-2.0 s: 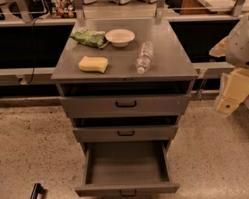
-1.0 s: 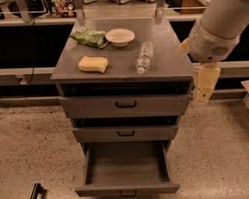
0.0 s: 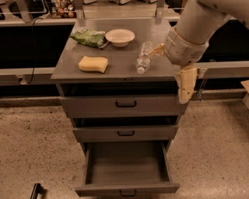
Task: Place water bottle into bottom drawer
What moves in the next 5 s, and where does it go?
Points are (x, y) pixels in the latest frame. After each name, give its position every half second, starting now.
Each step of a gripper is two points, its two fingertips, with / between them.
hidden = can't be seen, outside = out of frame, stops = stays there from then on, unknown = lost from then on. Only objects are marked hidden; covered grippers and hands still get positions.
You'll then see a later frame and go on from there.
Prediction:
clear plastic water bottle: (145, 57) (145, 57) (145, 57) (145, 57) (145, 57) (145, 57) (145, 57) (146, 57) (147, 56) (152, 56) (165, 55)
robot gripper with yellow fingers: (149, 56)/(182, 103) (134, 53)/(176, 87) (121, 52)/(171, 72) (118, 53)/(169, 63) (121, 51)/(171, 61) (124, 50)/(172, 60) (129, 51)/(175, 61) (130, 56)/(170, 64) (134, 61)/(161, 66) (141, 63)/(158, 67) (153, 59)/(168, 67)

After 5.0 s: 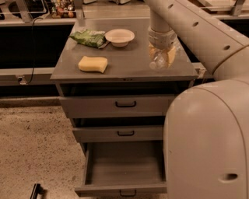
clear plastic water bottle: (165, 55) (170, 72) (161, 91) (160, 97) (157, 105) (151, 121) (146, 123) (148, 126) (155, 128) (158, 139) (156, 144)
robot gripper with yellow fingers: (153, 59)/(168, 67) (155, 72)/(167, 84) (144, 89)/(153, 103) (145, 94)/(151, 107) (143, 101)/(149, 113) (140, 112)/(142, 127) (137, 112)/(137, 127) (140, 115)/(139, 130) (149, 120)/(148, 133) (153, 131)/(152, 142) (151, 136)/(150, 147)

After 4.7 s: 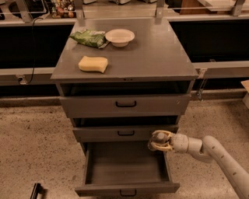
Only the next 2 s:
clear plastic water bottle: (157, 141) (155, 145) (154, 152) (154, 157) (154, 157)
robot gripper with yellow fingers: (153, 134)/(151, 145) (151, 138)/(149, 148) (150, 145)/(149, 155) (150, 151)/(150, 161) (149, 151)/(149, 161)

